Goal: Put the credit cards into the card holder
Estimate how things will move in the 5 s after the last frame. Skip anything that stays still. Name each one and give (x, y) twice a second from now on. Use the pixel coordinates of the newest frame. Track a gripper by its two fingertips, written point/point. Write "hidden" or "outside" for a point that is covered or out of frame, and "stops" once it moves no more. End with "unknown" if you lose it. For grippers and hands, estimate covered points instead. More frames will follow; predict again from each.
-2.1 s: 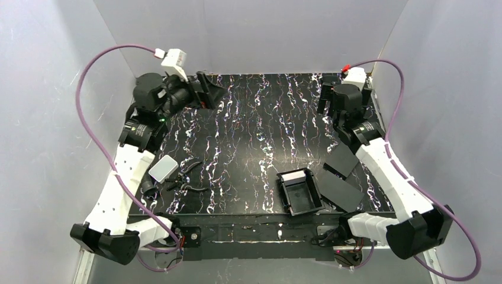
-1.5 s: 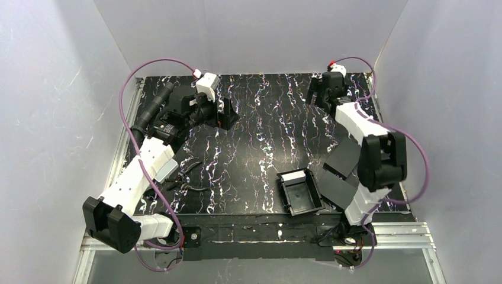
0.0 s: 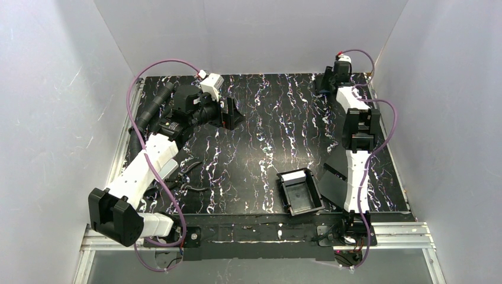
black card holder wallet with blue sleeves: (322, 85) (300, 104) (279, 123) (260, 140) stops
robot's left gripper: (227, 110)/(245, 117) (231, 126)/(248, 123) (232, 142)/(243, 132) (250, 132)/(250, 131) (257, 135)/(257, 135) (255, 135)/(255, 135) (255, 135)/(255, 135) (255, 135)/(255, 135) (253, 135)/(253, 135) stops
robot's right gripper: (321, 82)/(330, 85) (260, 132)/(268, 133) (260, 140)/(278, 139) (261, 132)/(268, 130) (259, 133)/(266, 130) (258, 136)/(264, 133) (261, 132)/(261, 132) (271, 127)/(271, 127) (285, 127)/(293, 128) (255, 133)/(260, 134) (254, 131)/(263, 132)

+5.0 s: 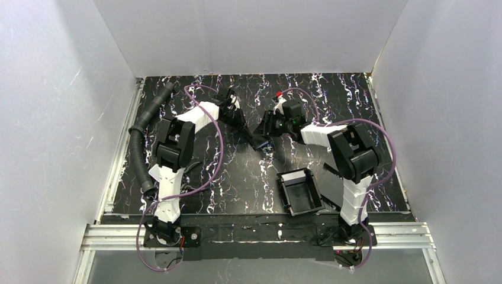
black card holder wallet with blue sleeves: (260, 141) (260, 140) (261, 140) (261, 140) (259, 141) (253, 144) (247, 148) (243, 150) stops
robot's left gripper: (251, 136)/(251, 136) (253, 136)/(253, 136) (253, 136)/(253, 136) (253, 136)/(253, 136) (240, 147)/(247, 143) (205, 141)/(214, 134) (233, 146)/(235, 144) (232, 150)/(234, 149) (233, 150)/(234, 149) (234, 151)/(235, 150) (230, 153)/(232, 151)
robot's right gripper: (255, 132)/(262, 132) (253, 130)/(265, 129) (258, 132)/(268, 132) (260, 131)/(265, 131) (247, 138)/(251, 138) (232, 150)/(244, 149) (240, 132)/(248, 131) (243, 139)/(254, 136) (242, 141)/(251, 141) (235, 144)/(242, 145) (236, 148)/(244, 148)

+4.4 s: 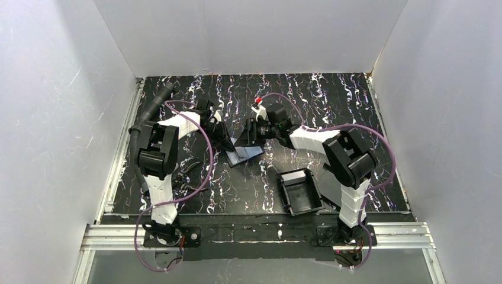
robot's left gripper: (234, 151)/(235, 150) (229, 153)/(232, 152) (221, 158)/(226, 156) (245, 147)/(248, 146) (239, 143)/(247, 140) (237, 139)/(247, 137) stops
robot's right gripper: (235, 144)/(242, 145) (237, 149)/(244, 149) (240, 148)/(247, 146) (248, 143)/(254, 142) (257, 134)/(275, 132) (289, 146)/(306, 165) (297, 162)/(309, 182) (292, 162)/(304, 181) (290, 162)/(301, 181) stops

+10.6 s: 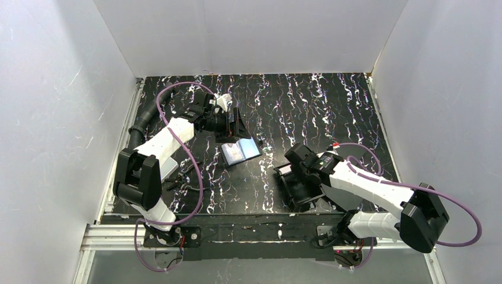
white credit card: (291, 170) (288, 166) (277, 134) (251, 113) (244, 119) (238, 126) (234, 139) (236, 148) stops
robot's left gripper: (238, 140)/(250, 137) (238, 141)/(251, 137) (235, 135)/(246, 129) (235, 127)/(239, 120) (236, 118)/(237, 116) (236, 121)/(236, 121) (231, 140)/(231, 140) (234, 144)/(234, 144) stops
robot's right gripper: (294, 169)/(295, 171) (293, 165)/(293, 165) (284, 142)/(284, 142) (252, 115)/(252, 115) (248, 121)/(248, 121) (245, 121)/(247, 124) (251, 137)/(252, 137) (255, 144)/(255, 144) stops

